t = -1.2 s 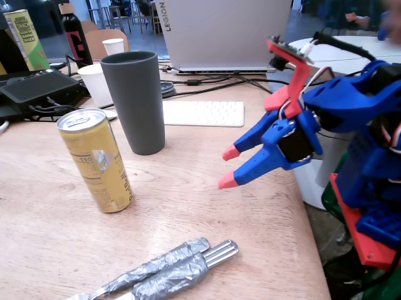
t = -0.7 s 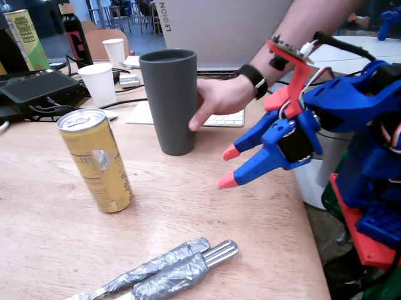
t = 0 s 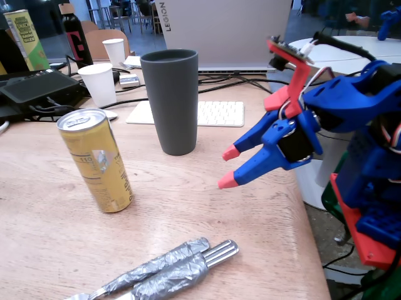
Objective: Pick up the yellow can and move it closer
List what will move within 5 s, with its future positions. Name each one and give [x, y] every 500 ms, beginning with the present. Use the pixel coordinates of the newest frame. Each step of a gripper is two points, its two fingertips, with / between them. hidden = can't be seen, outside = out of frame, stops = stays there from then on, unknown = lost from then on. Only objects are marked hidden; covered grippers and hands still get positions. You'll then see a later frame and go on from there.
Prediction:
yellow can: [96, 160] [96, 160] [96, 160] [96, 160] [96, 160] [96, 160] [96, 160] [96, 160] [96, 159] [94, 157] [84, 144]
blue gripper with red tips: [219, 186]/[224, 157] [219, 188]/[223, 159] [206, 191]/[211, 158] [193, 194]/[198, 156] [180, 197]/[185, 155] [143, 182]/[158, 144] [101, 177]/[121, 140] [63, 176]/[85, 139] [61, 173]/[84, 139] [59, 167]/[82, 140] [44, 156]/[69, 127]

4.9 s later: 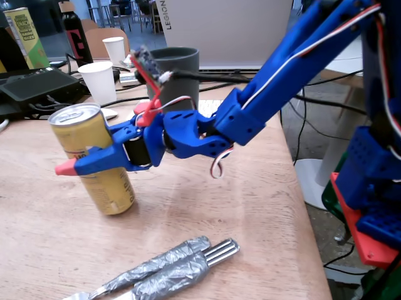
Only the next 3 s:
yellow can: [92, 158] [105, 125] [146, 126] [183, 133] [219, 139] [228, 152] [236, 165]
blue gripper with red tips: [56, 171]/[80, 141] [64, 136]/[85, 110] [110, 137]/[127, 111] [151, 144]/[166, 117] [192, 150]/[204, 122] [201, 164]/[212, 135] [211, 178]/[219, 147]

